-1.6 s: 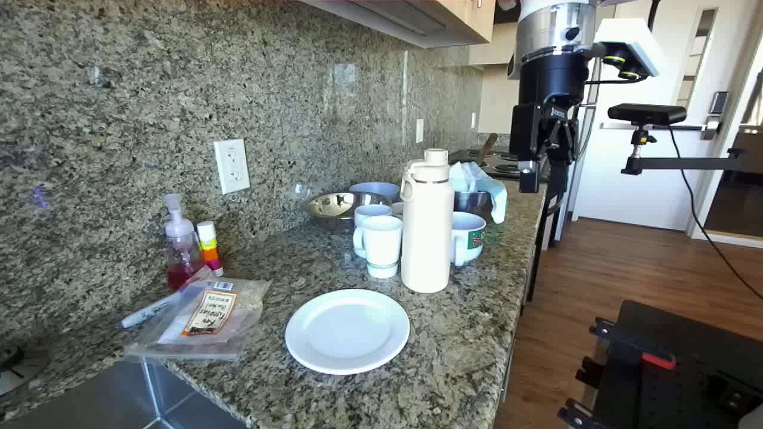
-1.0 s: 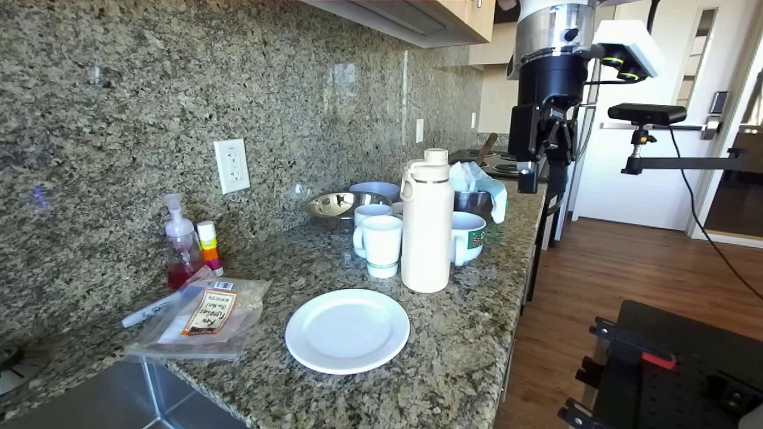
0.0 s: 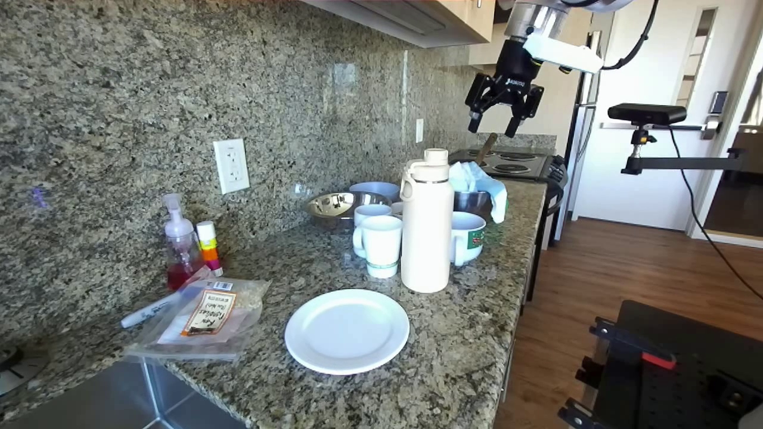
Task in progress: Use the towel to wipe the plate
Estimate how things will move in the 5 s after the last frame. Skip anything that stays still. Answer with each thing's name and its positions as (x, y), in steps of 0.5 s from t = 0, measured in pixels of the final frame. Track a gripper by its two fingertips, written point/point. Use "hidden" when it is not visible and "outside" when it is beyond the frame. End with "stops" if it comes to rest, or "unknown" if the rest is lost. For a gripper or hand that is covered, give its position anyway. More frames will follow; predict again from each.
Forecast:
blue and white towel: (475, 188) (475, 188) (475, 188) (475, 188) (475, 189) (474, 190) (472, 185) (461, 165) (433, 139) (407, 128) (352, 119)
gripper: (507, 137)/(473, 132) (495, 131)/(461, 126) (494, 151)/(461, 148) (484, 170)/(452, 168) (480, 182)/(451, 181) (469, 186)/(458, 185) (466, 174)/(464, 174) (455, 134)/(452, 133) (425, 99)/(423, 98) (418, 89)/(415, 89) (347, 61)/(345, 60)

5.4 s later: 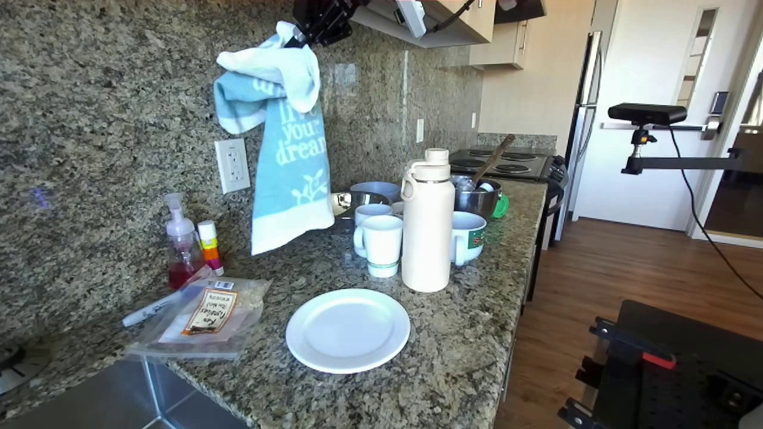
blue and white towel: (281, 137) (277, 187) (293, 221) (310, 253) (322, 279) (318, 288) (314, 297) stops
gripper: (292, 55)/(289, 53) (280, 107)/(278, 105) (306, 188)/(304, 186) (325, 214)/(323, 213) (339, 222)/(338, 222) (314, 233)/(313, 233) (324, 271)/(323, 271) (336, 291)/(335, 291) (331, 267)/(329, 269) (332, 268)/(329, 269) (336, 295)/(333, 300)

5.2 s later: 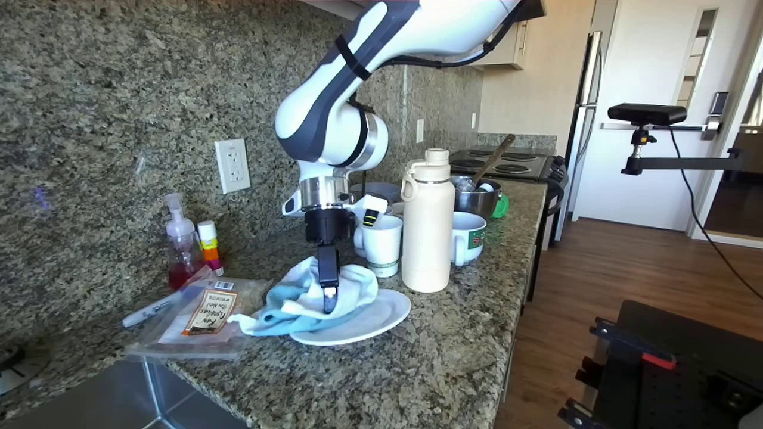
blue and white towel: (308, 300) (293, 309) (281, 323) (279, 335) (293, 339) (302, 319) (297, 317) (311, 323) (319, 312) (295, 301) (296, 305)
white plate: (349, 317) (345, 329) (341, 337) (343, 339) (350, 339) (353, 326) (346, 320) (351, 320) (355, 310) (335, 301) (336, 303)
clear plastic bag with label: (203, 317) (198, 317) (192, 318) (192, 318) (192, 318) (192, 318) (192, 318) (192, 318) (192, 318) (183, 318) (177, 319)
gripper: (333, 306)/(332, 312) (316, 312)/(316, 315) (303, 323)/(303, 324) (302, 333)/(302, 333) (321, 343)/(320, 344) (328, 324)/(327, 325) (321, 313)/(321, 314) (337, 325)/(336, 326) (345, 317)/(344, 318) (314, 300)/(313, 301) (314, 319)/(313, 320)

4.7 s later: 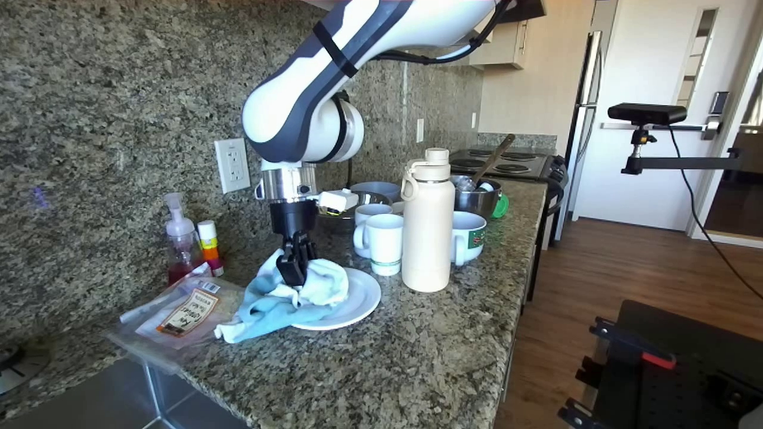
blue and white towel: (286, 298) (300, 309) (302, 299) (282, 292) (274, 276) (274, 253) (276, 239) (303, 198) (352, 149) (409, 120) (427, 131)
clear plastic bag with label: (180, 318) (176, 319) (174, 319) (165, 319) (160, 319) stops
gripper: (303, 303)/(302, 304) (324, 320)/(323, 321) (328, 303)/(327, 304) (302, 297)/(300, 298) (275, 275)/(274, 276) (270, 241)/(269, 241) (282, 220)/(281, 221) (292, 182)/(290, 182) (350, 121)/(348, 121) (417, 97)/(415, 97) (450, 110)/(448, 110)

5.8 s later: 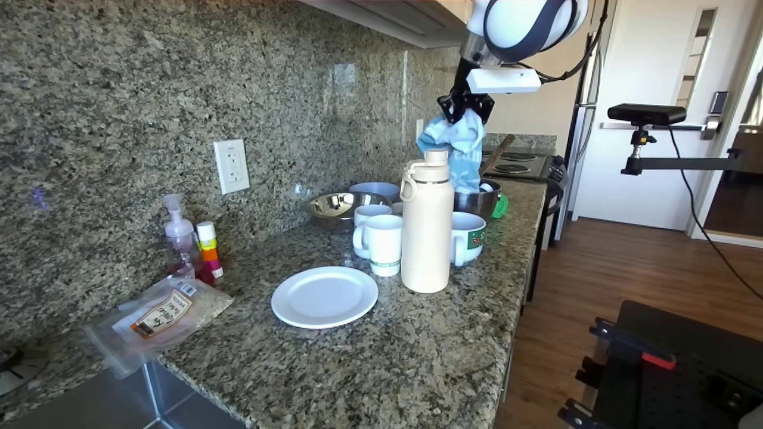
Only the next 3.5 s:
blue and white towel: (457, 149) (472, 156) (476, 166) (477, 172) (479, 178) stops
gripper: (455, 134)/(453, 135) (474, 144)/(471, 144) (476, 154)/(474, 154) (486, 152)/(466, 152) (490, 135)/(455, 136) (445, 109)/(410, 102) (465, 91)/(432, 80) (478, 90)/(448, 80)

